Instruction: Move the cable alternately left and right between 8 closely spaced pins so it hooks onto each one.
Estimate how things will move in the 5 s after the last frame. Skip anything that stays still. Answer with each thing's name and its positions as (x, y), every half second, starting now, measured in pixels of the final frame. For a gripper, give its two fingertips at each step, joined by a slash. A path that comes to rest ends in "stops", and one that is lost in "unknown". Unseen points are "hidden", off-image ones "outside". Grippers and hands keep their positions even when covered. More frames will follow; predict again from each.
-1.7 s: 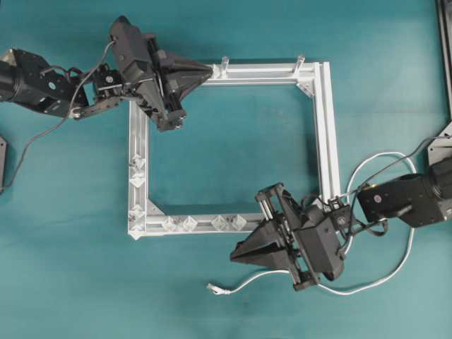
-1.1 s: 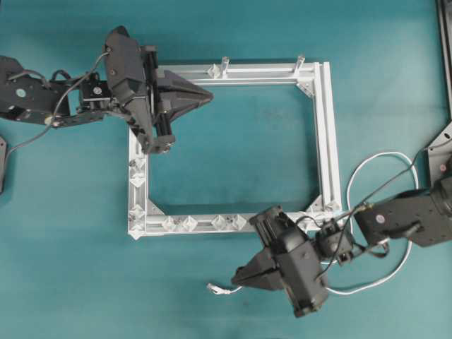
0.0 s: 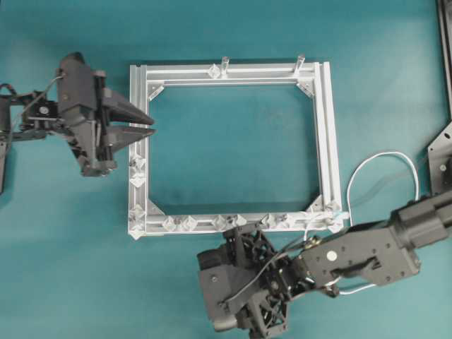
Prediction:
white cable: (345, 239) (345, 239) (345, 239) (345, 238) (351, 236) (363, 234) (374, 231) (380, 228) (381, 225) stops
left gripper: (153, 121)/(155, 131) (125, 125)/(126, 135) (93, 129)/(94, 138) (63, 121)/(64, 131) (53, 115)/(54, 125) (51, 115)/(52, 125) stops
right gripper: (232, 267)/(242, 297) (236, 267)/(245, 297) (239, 271)/(245, 294) (241, 279)/(243, 287) (258, 274)/(259, 278) (285, 263)/(286, 267) (313, 251)/(313, 256) (329, 237)/(329, 242) (333, 225)/(331, 229) (330, 217)/(327, 221) (326, 215)/(323, 218)

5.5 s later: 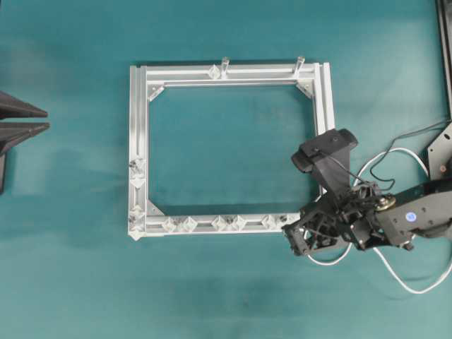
white cable: (379, 225) (377, 223) (372, 221) (368, 219) (366, 218) (360, 216) (358, 218) (357, 219) stops
right gripper: (324, 215)/(321, 218) (321, 209)/(318, 212) (314, 187)/(311, 191) (312, 171)/(308, 174) (302, 170)/(299, 172) (270, 174)/(267, 177) (272, 192)/(268, 195) (274, 210)/(270, 213) (276, 226)/(271, 228) stops

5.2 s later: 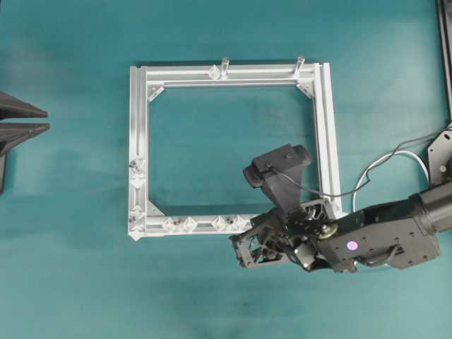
white cable: (355, 222) (350, 220) (347, 219) (338, 219) (335, 219) (336, 219) (336, 219) (336, 219) (334, 219) (331, 218) (326, 218)
right gripper: (278, 229)/(273, 232) (277, 261)/(273, 264) (261, 275)/(257, 277) (228, 266)/(224, 268) (214, 257)/(210, 259) (213, 241)/(208, 242) (212, 228)/(208, 230) (212, 227)/(208, 229) (209, 205)/(204, 206) (204, 187)/(200, 189) (188, 180)/(184, 182)

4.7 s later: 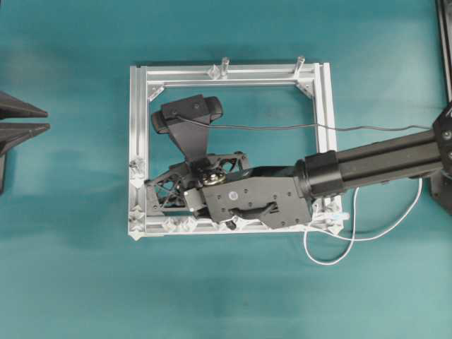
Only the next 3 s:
white cable: (330, 218) (323, 218) (321, 219) (318, 221) (314, 223) stops
right gripper: (202, 182)/(198, 183) (180, 179)/(176, 181) (177, 195)/(173, 197) (175, 211)/(170, 212) (170, 230)/(166, 231) stops

